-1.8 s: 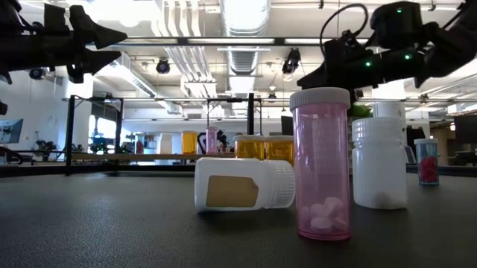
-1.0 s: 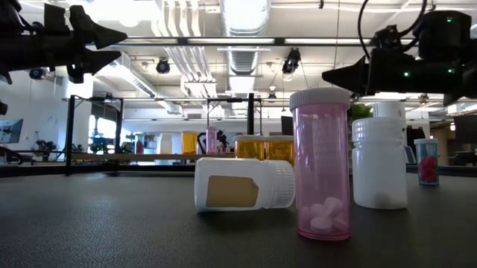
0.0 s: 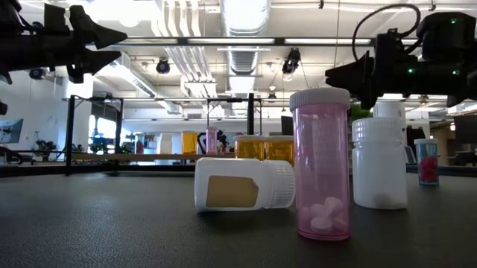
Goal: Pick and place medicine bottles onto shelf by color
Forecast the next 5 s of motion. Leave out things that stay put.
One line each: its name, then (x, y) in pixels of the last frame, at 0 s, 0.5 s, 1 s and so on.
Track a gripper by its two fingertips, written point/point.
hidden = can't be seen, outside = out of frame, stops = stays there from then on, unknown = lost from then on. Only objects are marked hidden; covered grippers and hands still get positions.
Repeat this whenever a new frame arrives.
left gripper: (121, 54)/(128, 36) (120, 49)/(127, 31) (119, 45)/(125, 27) (126, 53)/(135, 36) (145, 81)/(160, 68) (163, 108)/(185, 99) (179, 124)/(204, 117) (190, 132)/(217, 123) (198, 137)/(225, 129) (198, 141)/(225, 133) (199, 141)/(222, 135)

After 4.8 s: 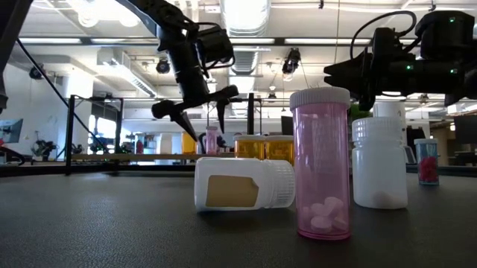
small pink pill bottle: (212, 141) (209, 140) (212, 135) (216, 130) (220, 133) (219, 140) stops
left gripper: (197, 141)/(224, 134) (203, 139)/(219, 136) (207, 134)/(220, 131) (210, 128)/(221, 126) (215, 131)/(225, 130) (215, 137)/(225, 138) (215, 139)/(225, 141) (215, 140)/(225, 142) (215, 140)/(226, 143) (210, 129)/(224, 131) (200, 110)/(216, 112)

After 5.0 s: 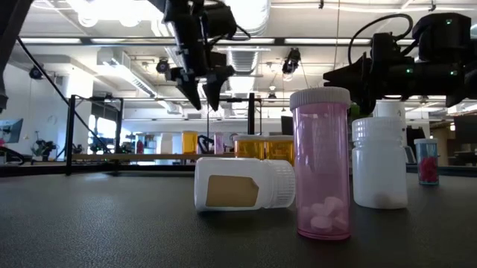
amber pill bottle: (250, 159) (250, 159) (250, 159) (250, 159) (250, 159) (250, 159) (248, 159) (235, 142) (206, 123) (183, 136) (183, 140)
left gripper: (200, 110)/(216, 112) (200, 104)/(218, 105) (206, 122)/(220, 127) (220, 128)/(233, 132) (235, 134)/(246, 138) (245, 146)/(255, 150) (249, 152)/(258, 155) (235, 135)/(244, 137) (202, 117)/(215, 119) (175, 130)/(192, 133) (174, 136)/(191, 137)

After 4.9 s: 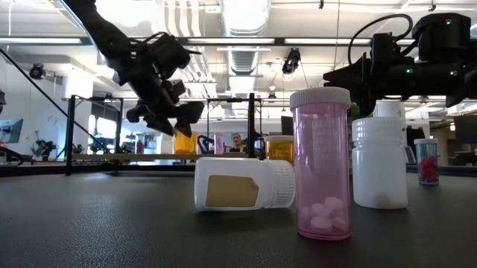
amber pill bottle: (280, 160) (280, 160) (280, 160) (280, 160) (280, 160) (280, 160) (280, 160) (280, 160) (284, 160) (288, 159) (291, 159)
left gripper: (174, 136)/(191, 137) (176, 137)/(194, 138) (176, 139)/(194, 141) (177, 136)/(198, 136) (180, 118)/(204, 115) (194, 108)/(217, 101) (216, 121)/(235, 120) (237, 135)/(253, 138) (259, 157)/(275, 162) (272, 173)/(289, 178) (271, 174)/(287, 180)

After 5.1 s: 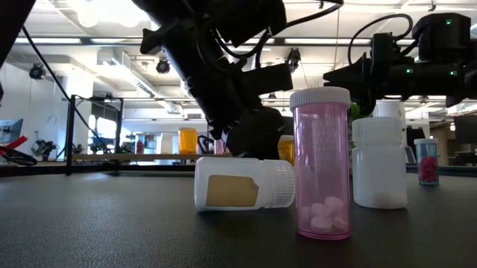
small blue pill bottle: hidden hidden hidden hidden hidden hidden hidden hidden (268, 108) (241, 65) (214, 23)
left gripper: (271, 174)/(287, 180) (273, 174)/(288, 180) (278, 173)/(293, 178) (284, 172)/(297, 177) (282, 174)/(293, 178) (278, 174)/(288, 178) (273, 174)/(282, 178) (271, 154)/(280, 158) (269, 107)/(279, 111) (242, 67)/(250, 67) (215, 26)/(222, 23)
right gripper: (323, 75)/(323, 84) (323, 75)/(323, 84) (323, 75)/(323, 84) (323, 75)/(323, 84) (323, 75)/(323, 84) (323, 75)/(323, 84) (323, 75)/(323, 84) (323, 75)/(323, 84) (317, 68)/(318, 76) (287, 37)/(288, 42) (257, 6)/(259, 7)

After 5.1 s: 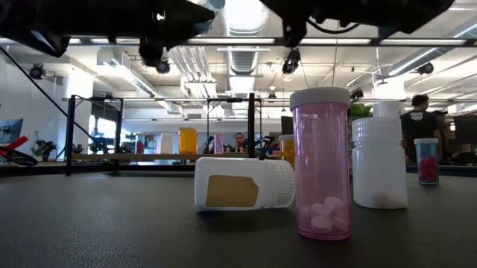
small blue pill bottle: (209, 14) (208, 10) (206, 1) hidden hidden hidden hidden hidden hidden (223, 24) (232, 63)
left gripper: (209, 18)/(216, 14) (210, 13)/(216, 10) (206, 0)/(213, 0) (207, 0)/(214, 0) (208, 0)/(215, 0) (209, 0)/(215, 0) (209, 0)/(216, 0) (210, 0)/(217, 0) (210, 8)/(217, 2) (209, 27)/(216, 10) (209, 38)/(216, 22)
right gripper: (251, 0)/(253, 0) (217, 7)/(219, 10) (207, 0)/(210, 0) (208, 0)/(211, 0) (209, 0)/(211, 0) (201, 0)/(204, 0) (201, 0)/(203, 0) (205, 0)/(207, 0) (207, 1)/(210, 3) (212, 12)/(215, 20) (215, 52)/(221, 63)

